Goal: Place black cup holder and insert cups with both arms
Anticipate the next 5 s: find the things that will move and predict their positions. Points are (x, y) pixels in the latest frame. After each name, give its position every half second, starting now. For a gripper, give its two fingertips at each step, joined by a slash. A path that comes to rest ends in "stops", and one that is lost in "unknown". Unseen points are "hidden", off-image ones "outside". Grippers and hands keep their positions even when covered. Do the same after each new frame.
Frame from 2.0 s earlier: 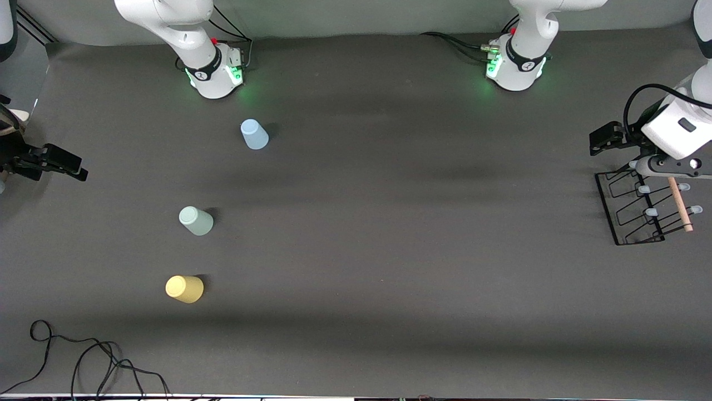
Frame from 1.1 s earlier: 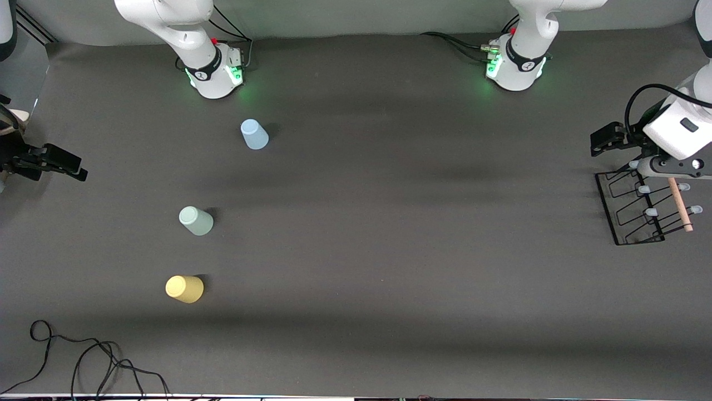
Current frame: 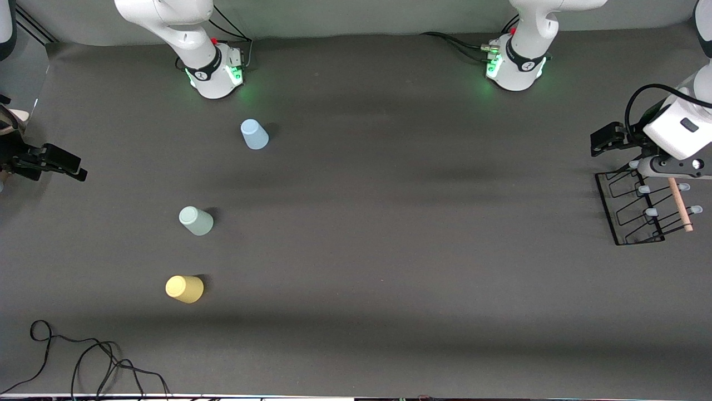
robot's left gripper: (593, 152)/(639, 153) (593, 152)/(639, 153) (593, 152)/(639, 153) (593, 152)/(639, 153) (593, 152)/(639, 153) (593, 152)/(639, 153) (609, 153)/(654, 152) (675, 155)/outside (684, 179)/outside (655, 196)/(689, 198) (669, 196)/(680, 198)

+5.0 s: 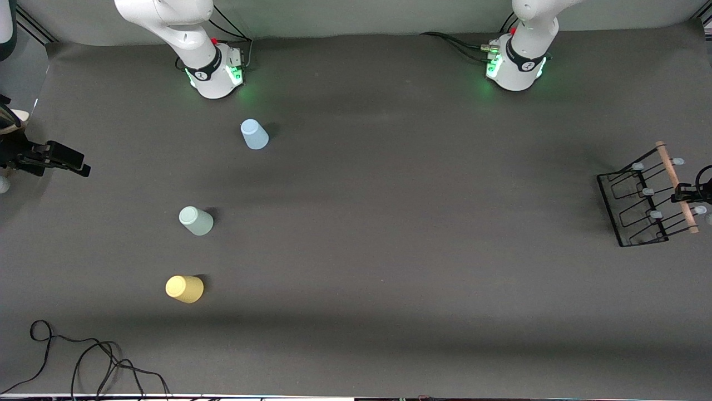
black wire cup holder with wooden handle: (651, 200) (618, 210) (523, 213) (417, 200) (386, 197) (363, 195) stops
robot's left gripper: (669, 197)/(678, 198) (635, 205)/(641, 206) (531, 211)/(538, 210) (418, 192)/(424, 192) (367, 185)/(373, 185) (352, 190)/(379, 189) (394, 184)/(432, 180) (517, 158)/(562, 156) (587, 159)/(632, 158) (576, 152)/(620, 150) (579, 151)/(623, 150)
robot's right gripper: (45, 172)/(87, 172) (45, 172)/(87, 173) (45, 172)/(87, 173) (45, 172)/(87, 173) (46, 172)/(88, 173) (64, 172)/(105, 171) (102, 164)/(139, 163) (145, 199)/(176, 199) (167, 217)/(196, 216) (180, 221)/(207, 220) (184, 218)/(204, 218)

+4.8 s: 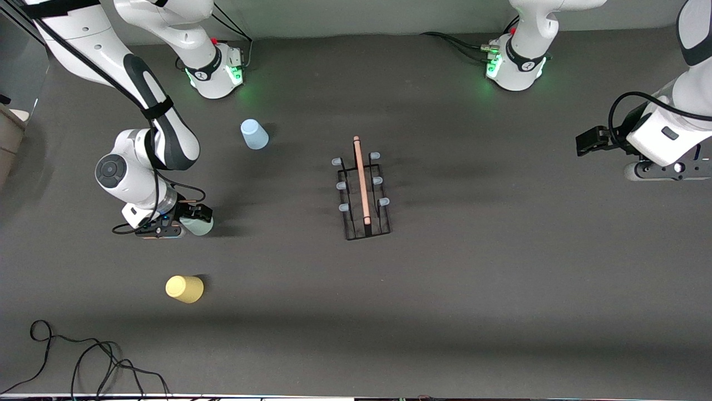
pale green cup: (196, 221) (187, 218) (209, 193) (290, 159) (330, 149) (334, 161) (337, 170) stops
robot's right gripper: (182, 220)/(207, 219) (173, 216)/(193, 215) (193, 192)/(217, 193) (283, 145)/(307, 149) (319, 139)/(342, 144) (326, 157)/(347, 163) (324, 161)/(344, 167) (317, 158)/(346, 167) (258, 167)/(293, 176) (144, 216)/(182, 218) (130, 265)/(164, 264)

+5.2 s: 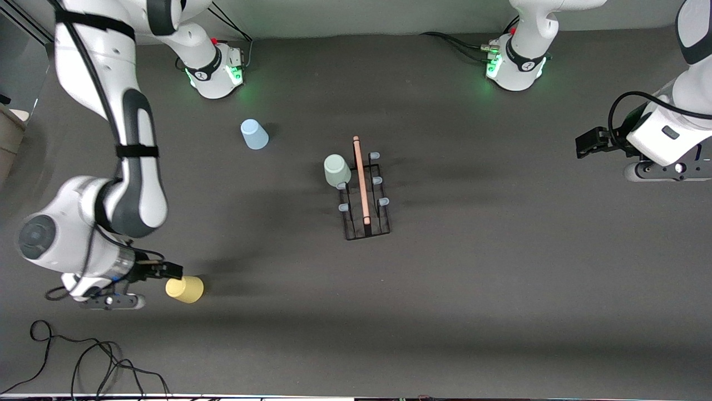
yellow cup: (185, 288) (179, 283) (173, 278) (169, 266) (216, 230) (283, 211) (331, 206) (341, 213) stops
robot's right gripper: (146, 276)/(179, 276) (159, 289)/(190, 289) (172, 288)/(192, 287) (144, 272)/(167, 269) (190, 232)/(216, 231) (287, 192)/(312, 196) (321, 194)/(344, 201) (326, 206)/(349, 213) (331, 212)/(352, 219) (324, 210)/(355, 219) (294, 174)/(330, 184)

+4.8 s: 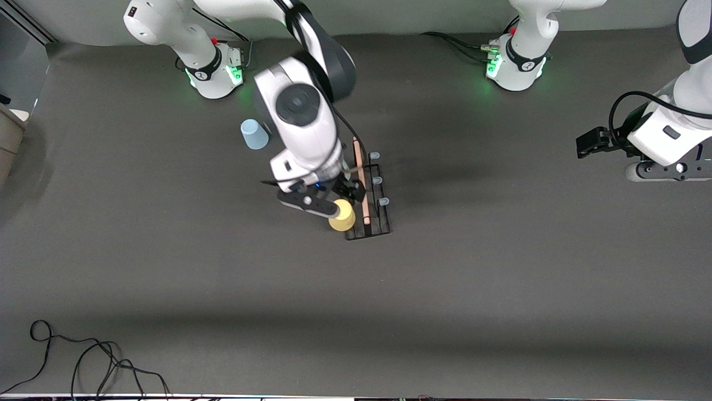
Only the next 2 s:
robot's right gripper: (317, 192)/(351, 202) (240, 163)/(280, 170) (128, 157)/(170, 156) (52, 165)/(93, 163) (47, 171)/(91, 170)

